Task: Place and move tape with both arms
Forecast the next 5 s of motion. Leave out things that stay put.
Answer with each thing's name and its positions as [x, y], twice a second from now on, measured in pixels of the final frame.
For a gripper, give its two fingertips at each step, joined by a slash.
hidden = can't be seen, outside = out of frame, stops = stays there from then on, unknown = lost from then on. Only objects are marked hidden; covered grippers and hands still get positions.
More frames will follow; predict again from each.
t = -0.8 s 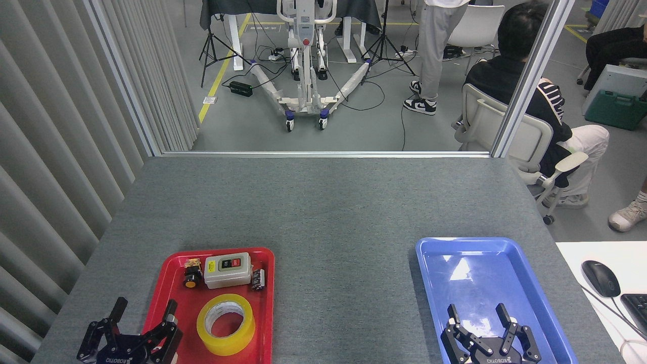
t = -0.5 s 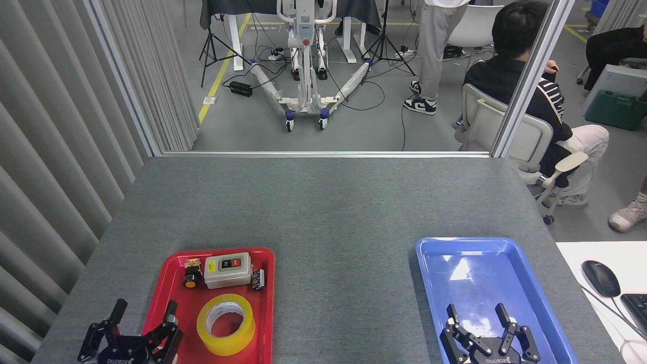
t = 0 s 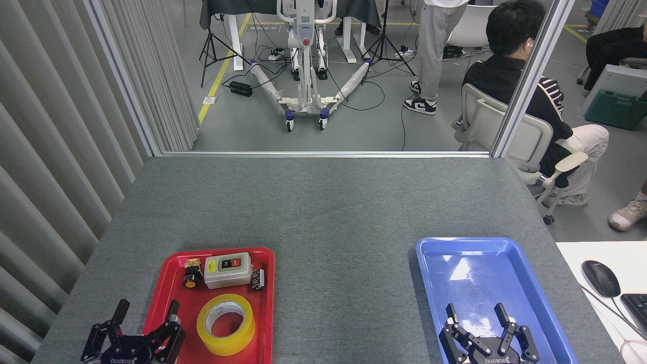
yellow tape roll: [225, 324] [225, 324] [225, 324] [225, 324] [225, 324] [225, 324] [225, 324] [235, 332] [260, 304] [340, 291] [356, 294]
robot's left gripper: [130, 297]/[176, 298] [132, 281]/[178, 284] [169, 256]/[207, 268] [199, 270]/[232, 288] [188, 294]/[224, 305] [189, 314]/[224, 321] [204, 314]/[227, 319] [223, 328]/[223, 328] [248, 292]/[248, 292] [338, 278]/[338, 278] [361, 286]/[361, 286]
robot's right gripper: [494, 305]/[449, 306] [493, 305]/[449, 306] [492, 304]/[447, 306] [493, 305]/[448, 306] [487, 302]/[441, 305] [488, 301]/[442, 304] [493, 306]/[446, 308] [493, 308]/[446, 310] [493, 309]/[446, 311] [460, 313]/[420, 330] [435, 330]/outside

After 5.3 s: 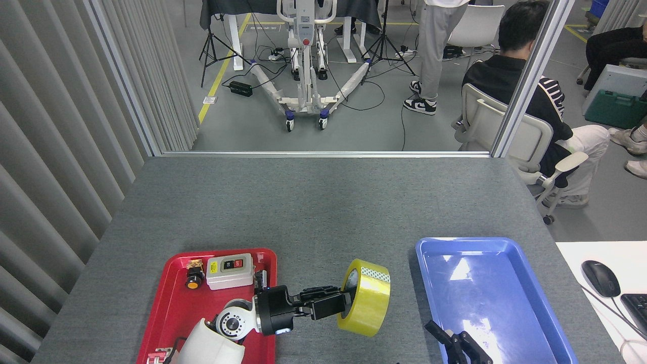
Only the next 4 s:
yellow tape roll: [364, 297] [368, 309] [369, 312] [379, 313] [412, 301] [478, 299] [504, 302] [492, 295] [480, 296]
robot's left gripper: [362, 290]/[362, 290] [365, 301]/[365, 301] [366, 303]/[367, 304] [353, 298]/[362, 307] [299, 277]/[311, 286] [183, 261]/[216, 269] [152, 293]/[198, 297] stops
robot's right gripper: [425, 324]/outside [394, 320]/[366, 363] [373, 329]/[358, 352] [367, 338]/[363, 344] [397, 324]/[396, 325] [466, 306]/[463, 306] [485, 304]/[480, 304] [508, 300]/[466, 300] [499, 267]/[456, 269]

